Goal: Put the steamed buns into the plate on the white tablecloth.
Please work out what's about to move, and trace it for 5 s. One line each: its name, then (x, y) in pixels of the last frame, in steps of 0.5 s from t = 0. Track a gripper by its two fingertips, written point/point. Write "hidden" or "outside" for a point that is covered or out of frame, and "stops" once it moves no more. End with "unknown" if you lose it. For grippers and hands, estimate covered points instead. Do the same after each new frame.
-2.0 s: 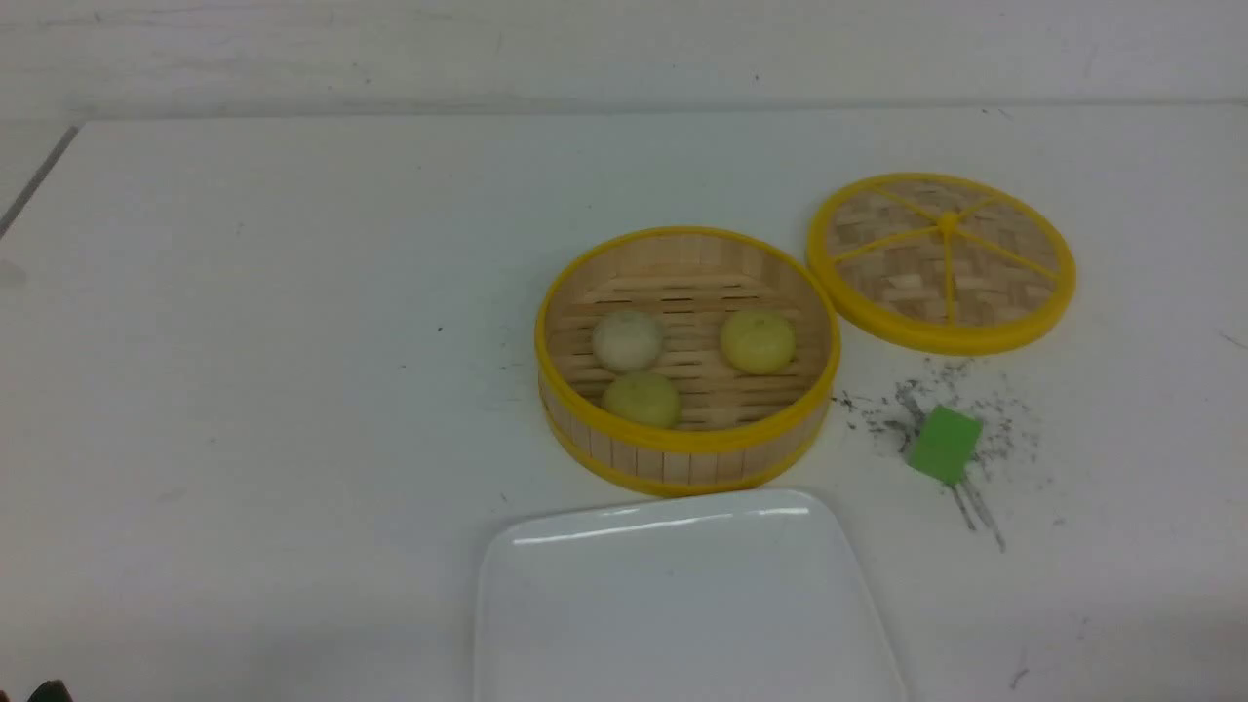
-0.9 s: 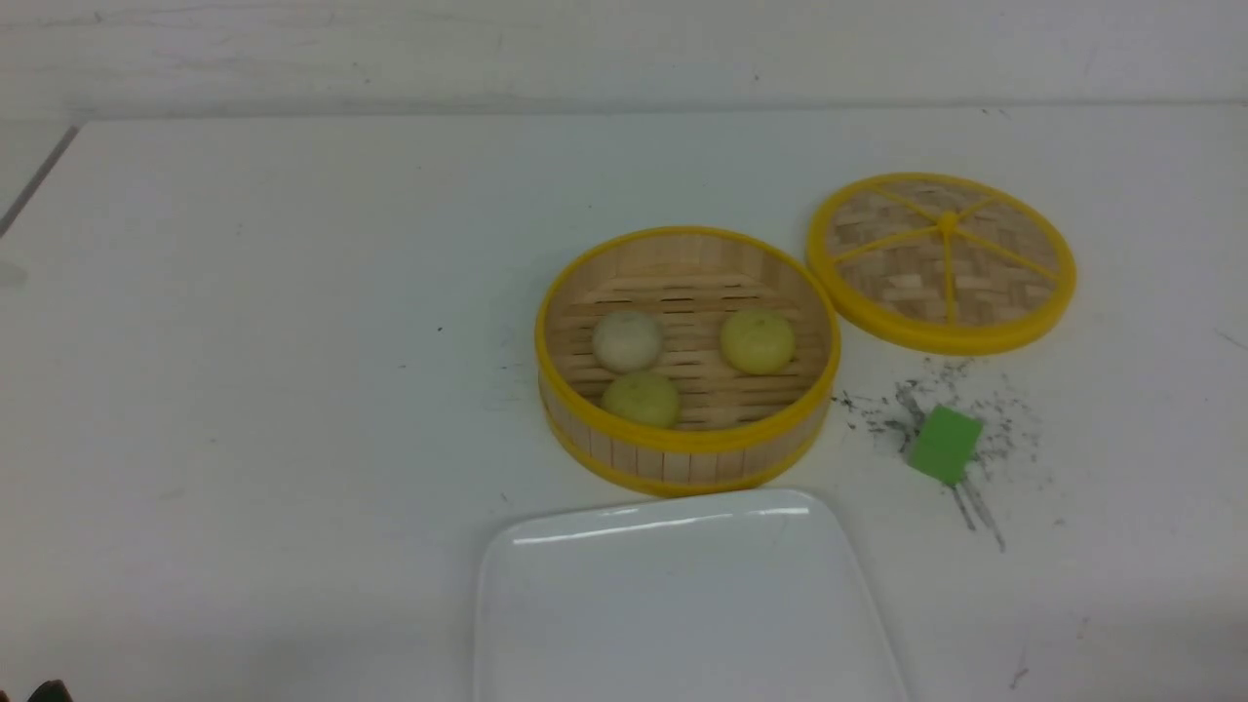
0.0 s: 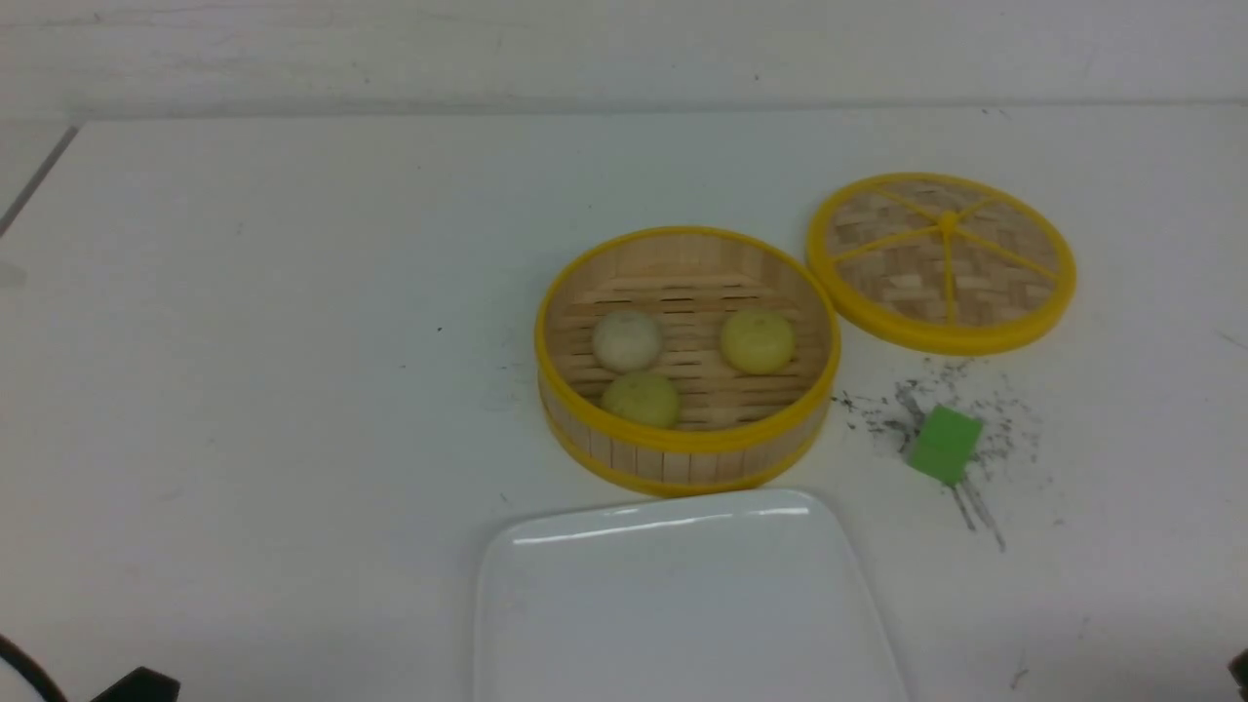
yellow steamed bun: (757, 341) (757, 341) (757, 341) (757, 341) (757, 341) (778, 337) (820, 453) (828, 634) (811, 632) stops
robot's left gripper: outside/(155, 690) (104, 674)/(115, 654) outside (181, 697)/(187, 695) (165, 697)/(211, 681) outside/(204, 689) outside (139, 690)/(201, 671) (140, 694)/(200, 676) (199, 597)/(199, 597) (535, 397)/(558, 391)
robot's right gripper: (1244, 645)/outside outside outside (932, 463)/(942, 465) (749, 303)/(786, 295) (744, 310)/(760, 306) (853, 383)/(857, 382) (750, 589)/(772, 575) (891, 481)/(926, 464) outside outside

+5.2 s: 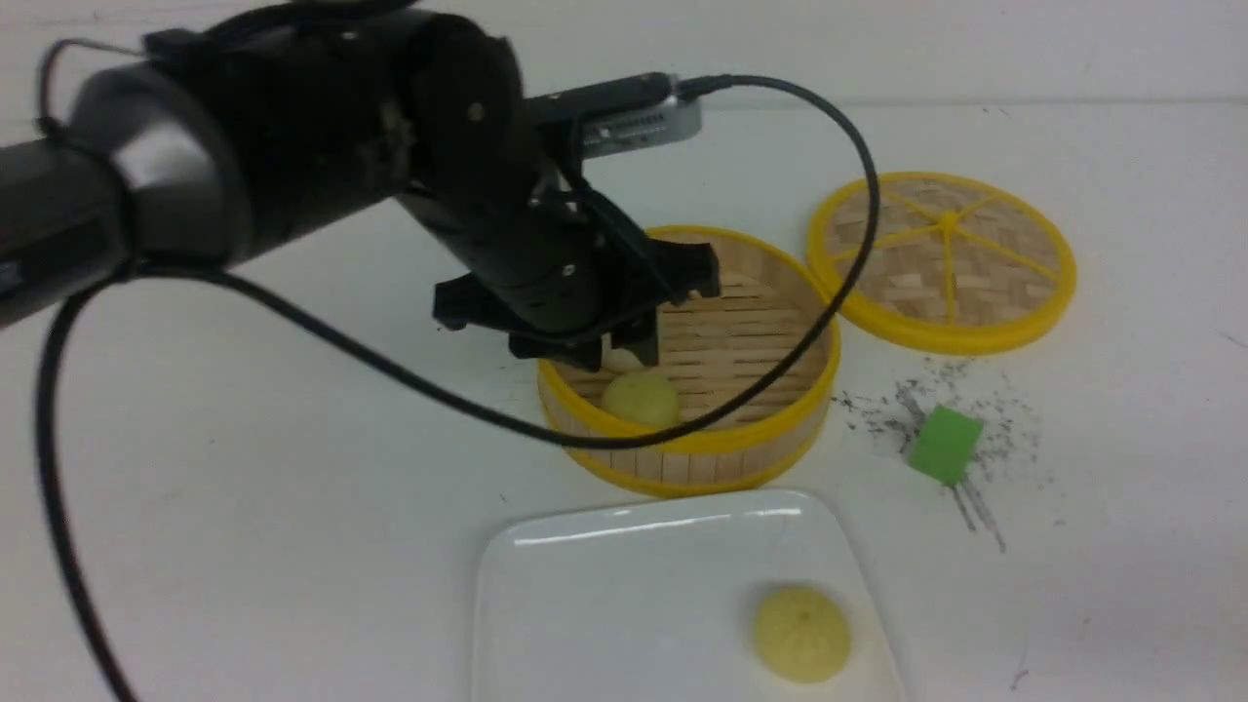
yellow steamed bun: (640, 404) (640, 404) (599, 314) (507, 121) (538, 528) (587, 596) (636, 663) (640, 675) stops
white steamed bun: (626, 339) hidden hidden (626, 339) (626, 339) hidden hidden (625, 340) (624, 341) (596, 310) (550, 257)
robot's left gripper: (604, 359)/(657, 354) (618, 386)/(678, 388) (648, 371)/(652, 371) (486, 96)/(491, 97) (527, 499)/(531, 499) (612, 640)/(621, 641) (616, 521)/(688, 526) (601, 294)/(660, 295) (610, 356)/(659, 360) (614, 236)/(618, 237) (525, 284)/(531, 285)

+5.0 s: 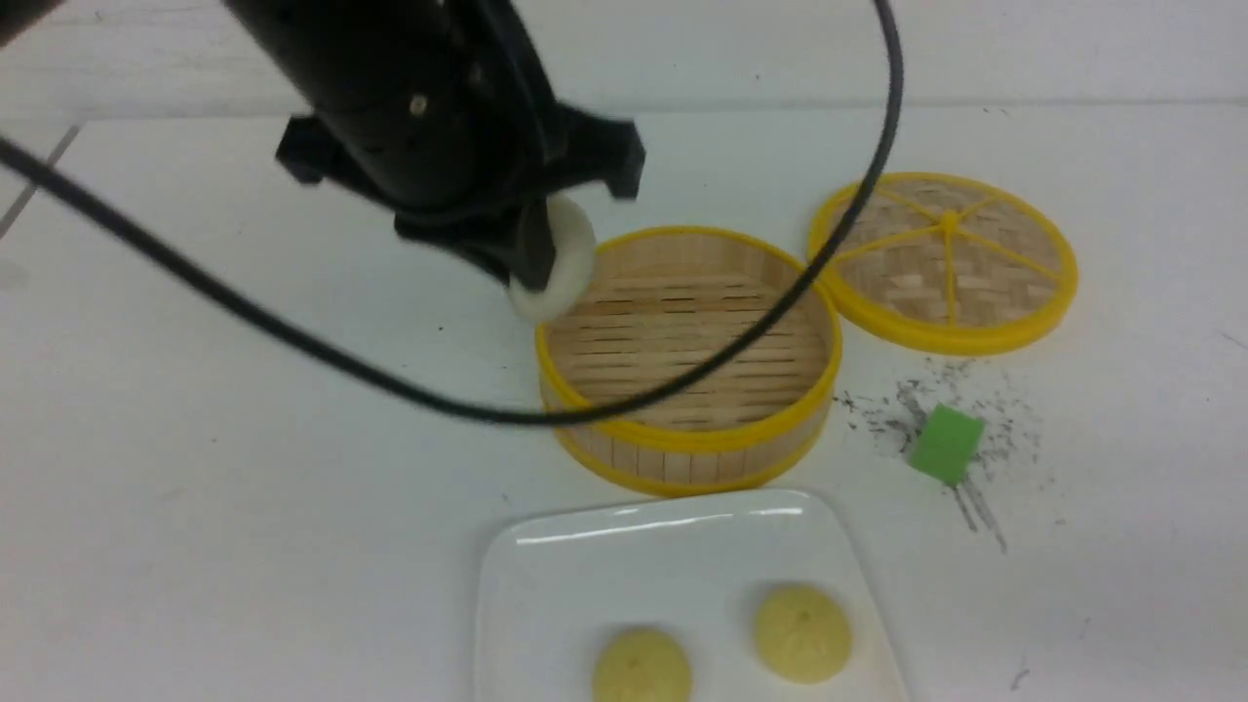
white steamed bun: (550, 257) (549, 590) (584, 598) (587, 610) stops
robot's left gripper: (525, 284)/(531, 285) (543, 599)/(548, 599) (567, 608)/(593, 605) (542, 504)/(630, 502) (533, 494)/(624, 494) (530, 495)/(621, 496) (529, 470)/(596, 474) (561, 424)/(561, 424) (544, 400)/(545, 401) (331, 304)/(332, 304) (88, 486)/(91, 486)

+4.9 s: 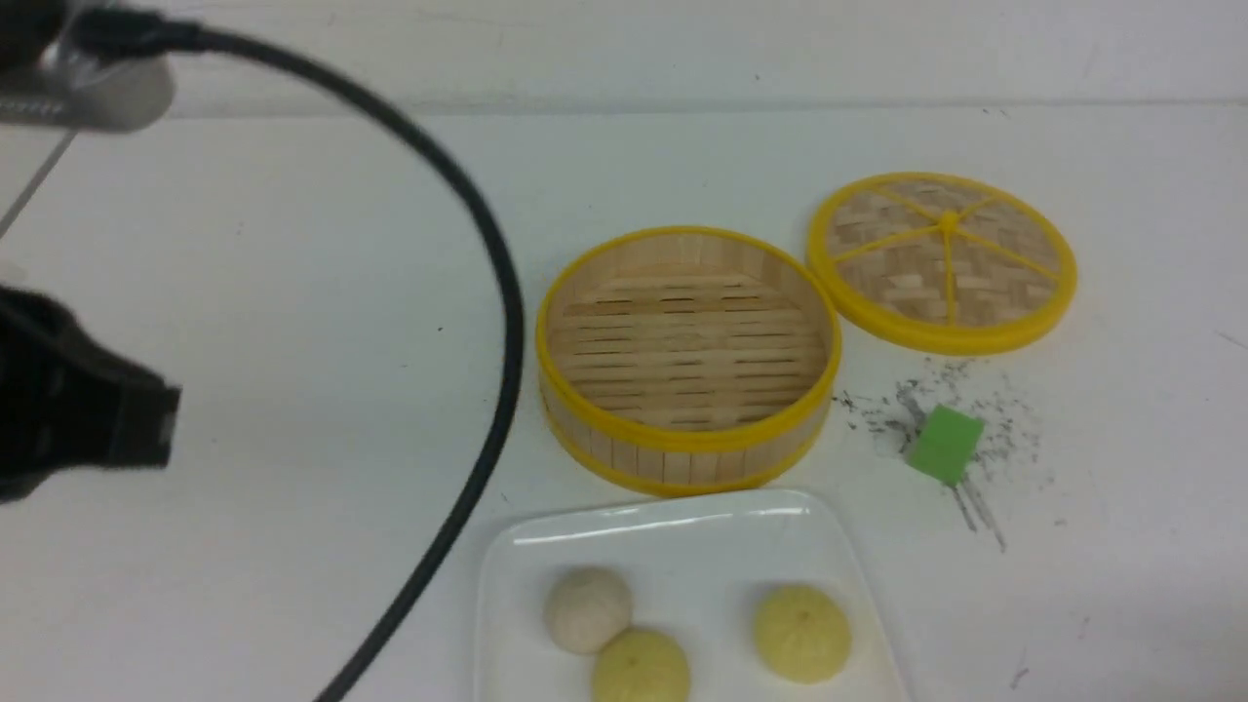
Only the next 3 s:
robot's left gripper: (136, 394)/(139, 394) outside (169, 607)/(172, 607) (155, 612)/(161, 612) (107, 629)/(115, 629) outside outside

